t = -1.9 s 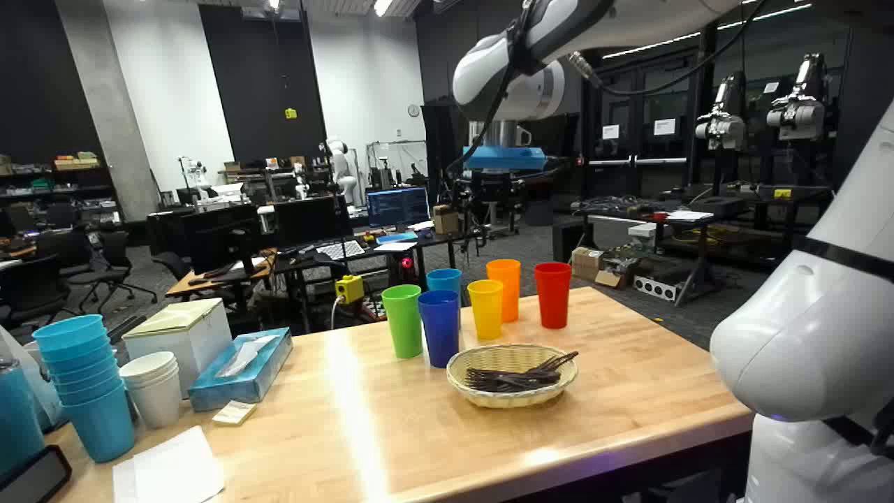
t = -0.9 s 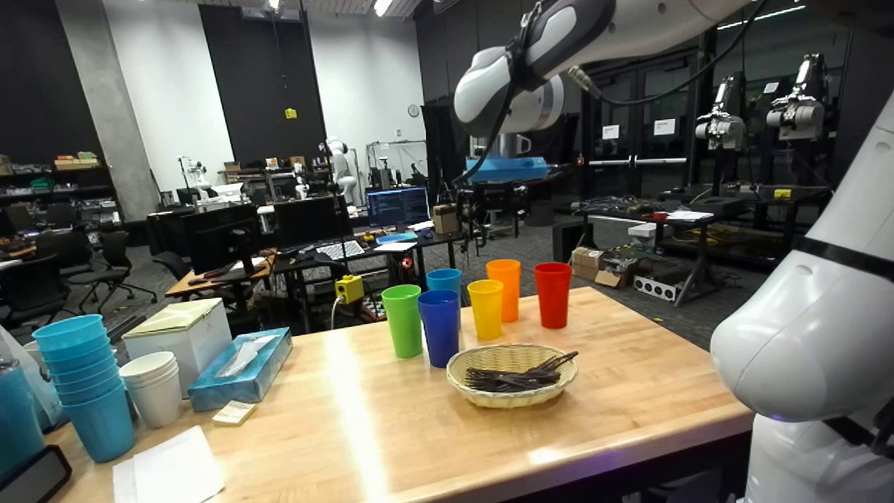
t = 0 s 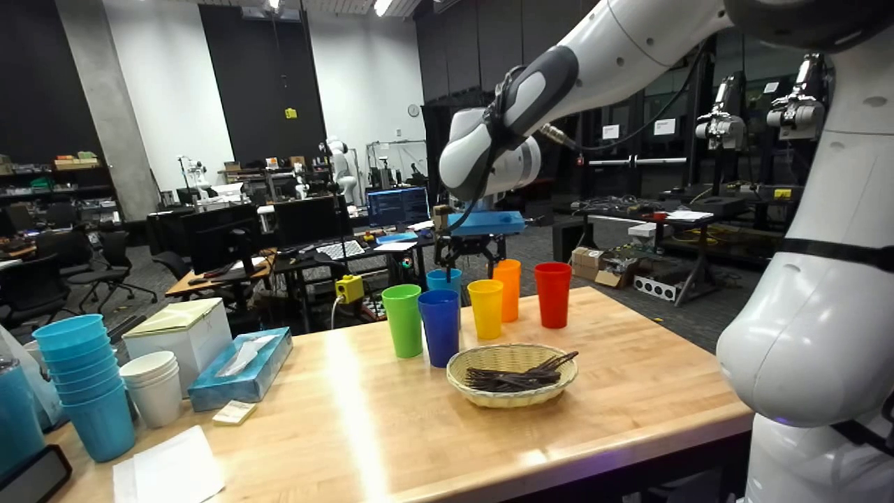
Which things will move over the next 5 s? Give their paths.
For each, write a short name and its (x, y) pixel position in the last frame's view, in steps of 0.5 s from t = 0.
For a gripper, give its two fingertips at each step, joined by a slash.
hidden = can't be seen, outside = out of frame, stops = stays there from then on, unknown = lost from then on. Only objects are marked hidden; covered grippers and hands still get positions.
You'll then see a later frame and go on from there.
dark blue plastic cup: (440, 328) (440, 328) (440, 328) (443, 320) (450, 292) (462, 260) (498, 217) (528, 203) (539, 210) (543, 221) (546, 231)
gripper: (488, 278)/(450, 282) (482, 295)/(446, 300) (470, 303)/(453, 305) (461, 304)/(458, 304) (466, 292)/(464, 292) (481, 239)/(478, 239) (518, 194)/(516, 194) (550, 186)/(547, 186) (559, 193)/(556, 193) (562, 207)/(560, 207) (564, 214)/(562, 214)

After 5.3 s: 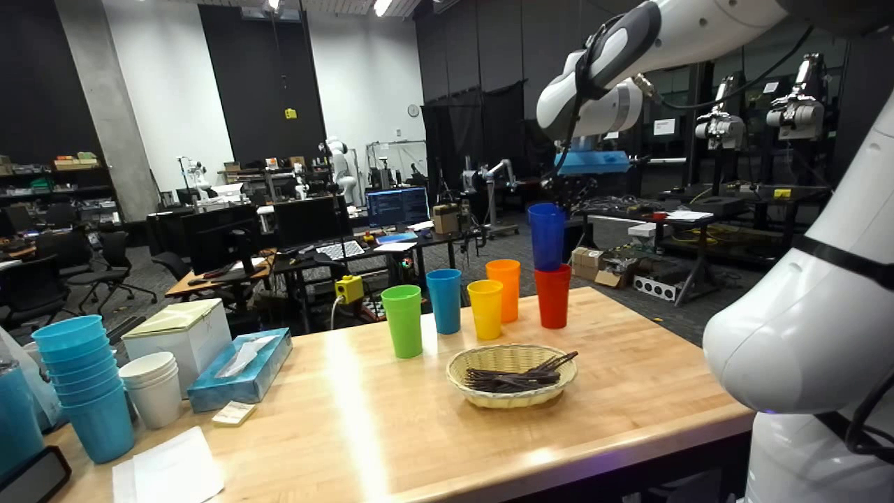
dark blue plastic cup: (548, 236) (550, 238) (554, 277) stops
gripper: (566, 219)/(563, 219) (568, 222)/(566, 222) (577, 224)/(561, 225) (580, 220)/(547, 223) (557, 222)/(522, 227) (539, 223)/(506, 229) (539, 224)/(505, 231) (539, 231)/(506, 239) stops

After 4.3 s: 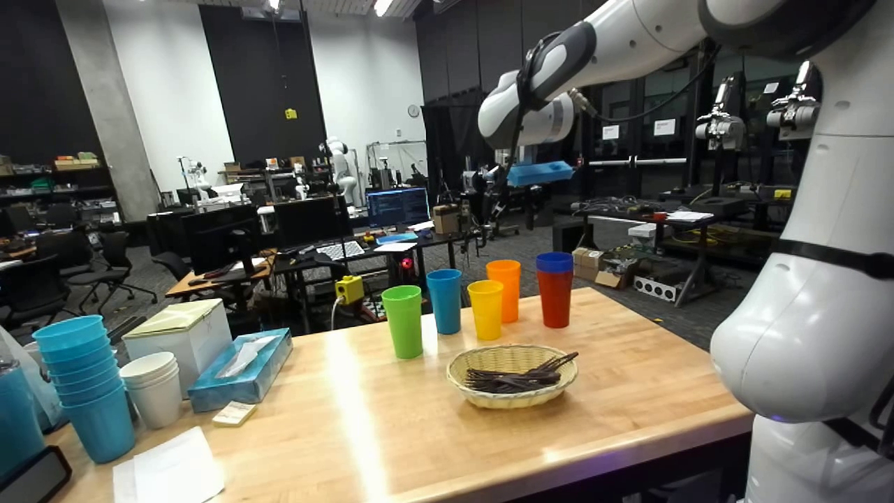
orange plastic cup: (504, 289) (504, 289) (504, 289) (504, 289) (504, 289) (505, 289) (505, 289) (504, 286) (501, 275) (500, 244) (514, 217)
gripper: (528, 229)/(497, 236) (531, 229)/(502, 235) (536, 235)/(507, 240) (535, 235)/(506, 239) (536, 253)/(509, 257) (531, 260)/(505, 264) (523, 265)/(510, 268) (519, 266)/(518, 266) (516, 259)/(515, 259) (513, 221)/(512, 222) (527, 187)/(526, 188)

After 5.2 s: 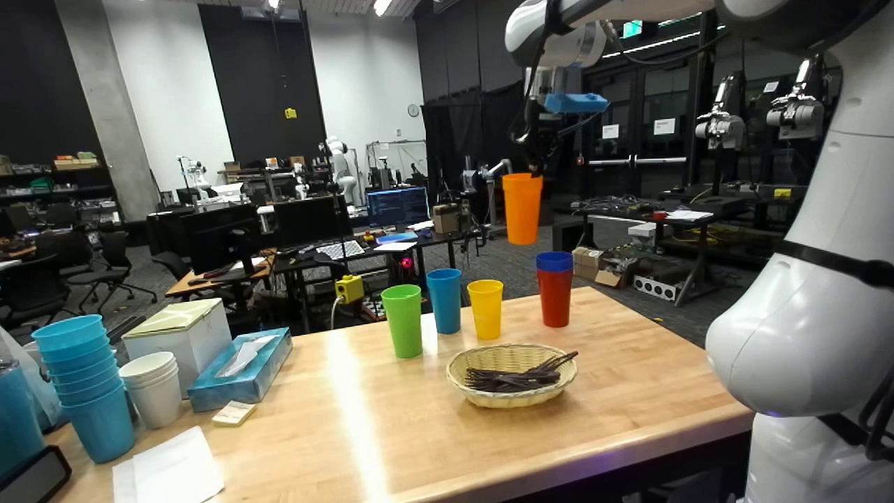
orange plastic cup: (522, 208) (541, 220) (554, 228) (553, 223) (556, 223) (556, 229) (556, 234) (555, 253) (554, 272) stops
gripper: (537, 182)/(536, 182) (565, 193)/(564, 193) (569, 201)/(568, 201) (568, 194)/(567, 194) (571, 197)/(570, 197) (571, 204)/(570, 204) (571, 208)/(570, 208) (570, 217)/(569, 217) (573, 226)/(561, 227) (567, 226)/(543, 229) (542, 236)/(519, 244)

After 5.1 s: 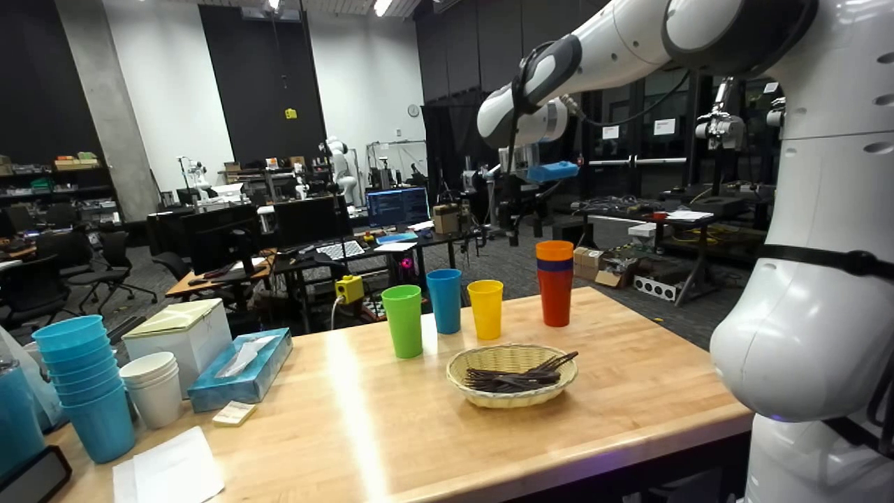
gripper: (538, 238)/(516, 246) (520, 246)/(500, 257) (516, 248)/(496, 259) (507, 250)/(487, 259) (485, 257)/(467, 267) (469, 257)/(452, 268) (465, 261)/(449, 271) (462, 262)/(447, 273) (456, 265)/(449, 270) stops

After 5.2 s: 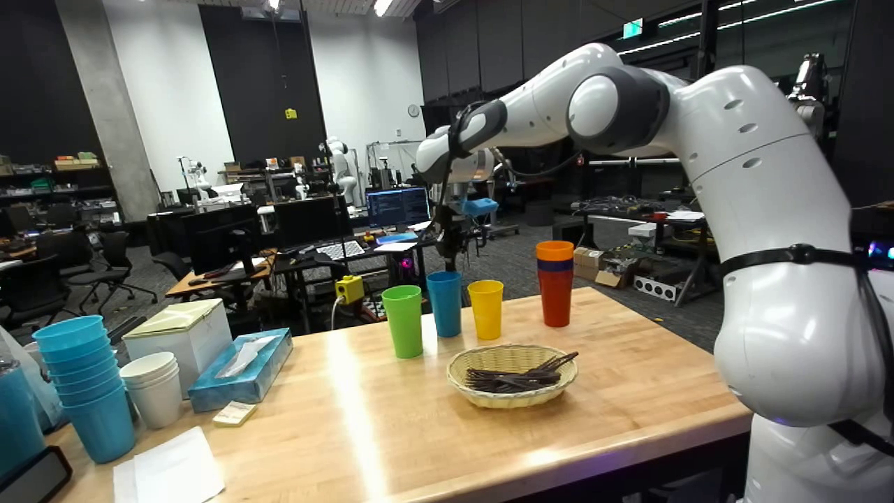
light blue plastic cup: (446, 303) (446, 305) (446, 305) (446, 305) (446, 305) (446, 305) (445, 306) (446, 303) (446, 281) (461, 243) (480, 210)
gripper: (451, 270)/(450, 270) (451, 272)/(450, 272) (456, 271)/(448, 274) (460, 266)/(446, 273) (462, 271)/(447, 277) (460, 275)/(450, 280) (457, 282)/(456, 283) (456, 281)/(456, 281) (454, 258)/(454, 258) (463, 215)/(463, 215) (489, 187)/(489, 187)

